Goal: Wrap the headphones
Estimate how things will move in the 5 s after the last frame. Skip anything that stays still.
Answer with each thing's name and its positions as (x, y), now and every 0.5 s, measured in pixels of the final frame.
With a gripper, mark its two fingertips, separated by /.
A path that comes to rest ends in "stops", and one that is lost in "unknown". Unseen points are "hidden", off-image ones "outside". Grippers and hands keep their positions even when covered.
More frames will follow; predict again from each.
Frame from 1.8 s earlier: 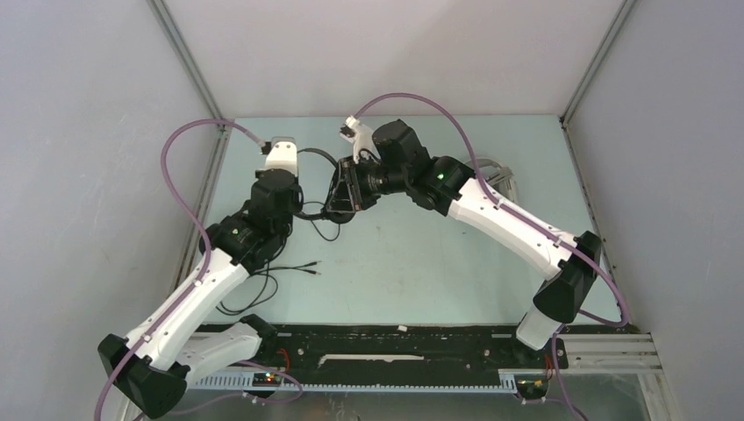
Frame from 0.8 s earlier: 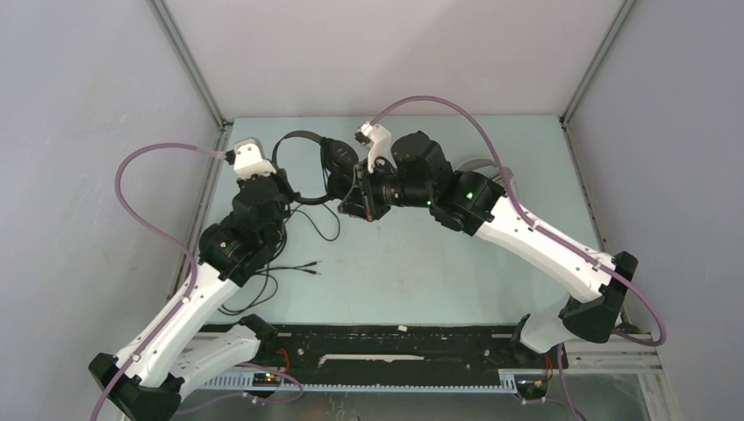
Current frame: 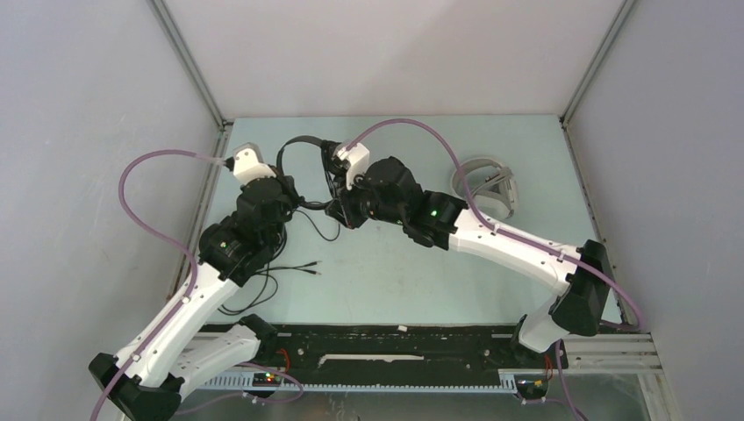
robot's right gripper: (326, 211)/(329, 209) (346, 209)/(354, 203) (340, 215)/(345, 210) (338, 209)/(342, 205) (331, 192)/(337, 186) (318, 188)/(324, 182) (319, 185)/(321, 183) (320, 187)/(320, 187) (328, 191)/(328, 191) (335, 195)/(335, 195) (341, 199)/(341, 198)

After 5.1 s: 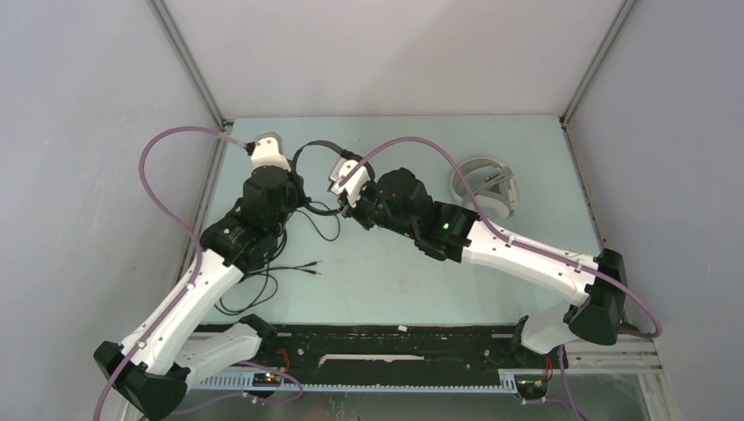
small black headphones: (331, 178) (335, 181) (333, 182) (333, 180) (334, 176) (336, 173) (349, 178) (370, 187) (378, 176) (386, 166) (385, 166)
robot's left gripper: (300, 178)/(300, 178) (301, 179)/(301, 179) (299, 179)/(299, 179) (301, 178)/(301, 178) (303, 178)/(303, 178) (307, 174)/(307, 174) (312, 175)/(312, 175) (343, 192)/(343, 192) (364, 166)/(365, 166) (361, 166)/(365, 165) (358, 166)/(374, 161)
robot's right gripper: (342, 200)/(342, 199) (345, 208)/(346, 206) (343, 220)/(344, 217) (339, 217)/(340, 213) (337, 216)/(340, 209) (337, 225)/(347, 202) (352, 225)/(366, 197) (394, 223)/(423, 197) (421, 223)/(452, 203) (424, 219)/(456, 201) (427, 217)/(460, 200)

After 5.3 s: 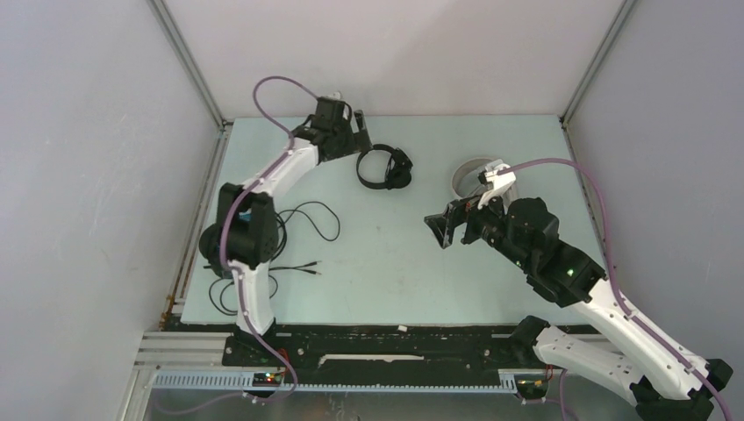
black and blue wired headphones: (241, 245) (241, 245) (241, 245) (241, 245) (256, 222) (298, 192) (334, 191) (330, 194) (313, 202) stops
robot's left gripper: (343, 154)/(370, 146) (278, 179)/(309, 165) (254, 225)/(280, 214) (275, 232)/(289, 227) (294, 204)/(294, 204) (324, 176)/(324, 176) (366, 204)/(366, 204) (358, 178)/(358, 178) (339, 175)/(339, 175) (329, 177)/(329, 177) (335, 173)/(335, 173)
robot's right gripper: (426, 217)/(458, 201) (418, 218)/(449, 206) (409, 229)/(436, 214) (408, 232)/(433, 216) (402, 227)/(426, 212) (386, 216)/(405, 197) (380, 219)/(398, 192) (385, 238)/(401, 205) (365, 237)/(381, 211) (366, 229)/(386, 203) (350, 234)/(366, 210)

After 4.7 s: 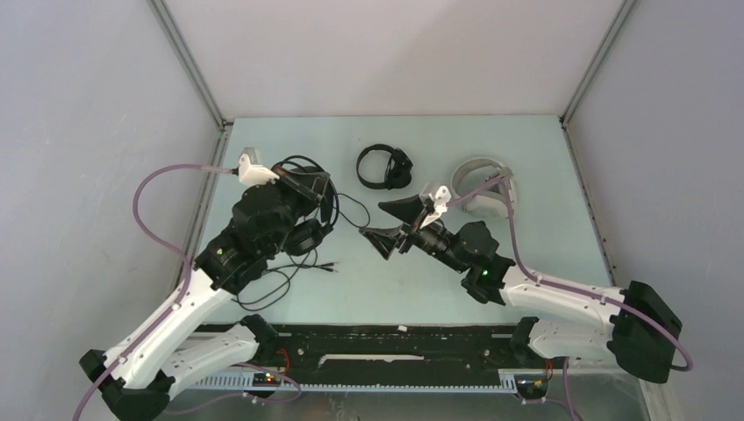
black and blue wired headphones: (308, 207) (321, 204) (317, 203) (303, 205) (312, 200) (322, 196) (351, 200) (388, 206) (381, 231) (376, 244) (372, 250)
robot's left gripper: (327, 174)/(327, 174) (341, 174)/(341, 174) (344, 189)/(344, 189) (322, 177)/(322, 177) (330, 172)/(330, 172) (334, 172)/(336, 170) (326, 178)/(343, 173) (330, 182)/(354, 210) (348, 182)/(362, 221) (365, 186)/(373, 219) (367, 195)/(371, 219)
robot's right gripper: (360, 228)/(377, 205) (341, 226)/(359, 201) (374, 209)/(391, 185) (344, 220)/(363, 197) (327, 215)/(347, 192) (327, 209)/(335, 202) (370, 188)/(378, 182) (401, 204)/(407, 198) (391, 228)/(394, 222) (385, 240)/(387, 234) (381, 242)/(384, 237)

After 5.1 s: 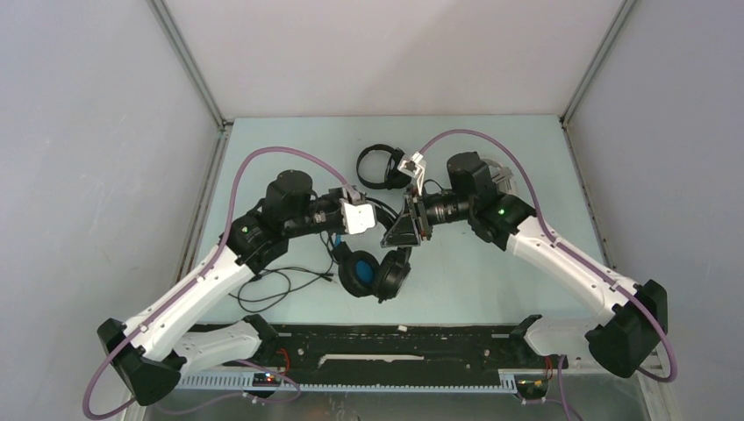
black and blue wired headphones: (372, 251) (362, 247) (347, 207) (339, 186) (333, 166) (320, 156) (316, 158) (323, 166) (337, 183) (343, 201) (361, 252)
robot's left gripper: (368, 198)/(371, 215) (353, 194)/(353, 194) (307, 176)/(307, 176) (272, 142)/(272, 142) (287, 143)/(287, 143) (262, 145)/(262, 145) (272, 149)/(272, 149) (279, 155)/(279, 155) (305, 161)/(305, 161) (318, 161)/(318, 161) (350, 207)/(350, 207)
robot's right gripper: (381, 242)/(383, 237) (382, 231)/(393, 213) (408, 202)/(430, 176) (380, 226)/(397, 190) (372, 218)/(380, 206) (432, 184)/(443, 181) (411, 207)/(425, 194) (397, 244)/(404, 216) (383, 236)/(384, 229) (370, 234)/(372, 229) (375, 216)/(375, 213)

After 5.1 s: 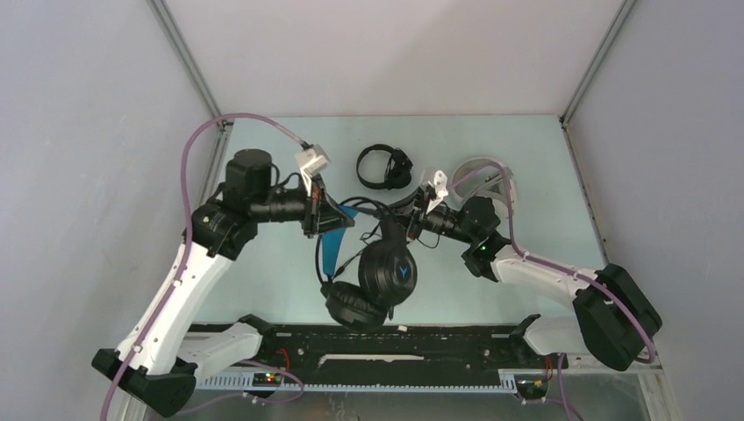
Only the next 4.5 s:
black and blue wired headphones: (366, 266) (351, 271) (336, 258) (337, 251) (337, 233) (337, 204) (316, 171) (282, 137) (248, 101) (218, 73)
robot's left gripper: (355, 222)/(355, 222) (328, 226)/(328, 226) (305, 214)/(305, 214) (303, 206)/(303, 206) (300, 197)/(300, 197) (293, 185)/(293, 185) (265, 173)/(265, 173) (245, 162)/(245, 162) (206, 123)/(206, 123) (164, 97)/(164, 97)
robot's right gripper: (375, 212)/(376, 210) (384, 207)/(384, 205) (384, 224)/(384, 223) (362, 236)/(363, 233) (346, 243)/(346, 237) (329, 255)/(328, 248) (327, 267)/(327, 267) (342, 283)/(342, 283) (386, 290)/(386, 290) (449, 258)/(449, 258)

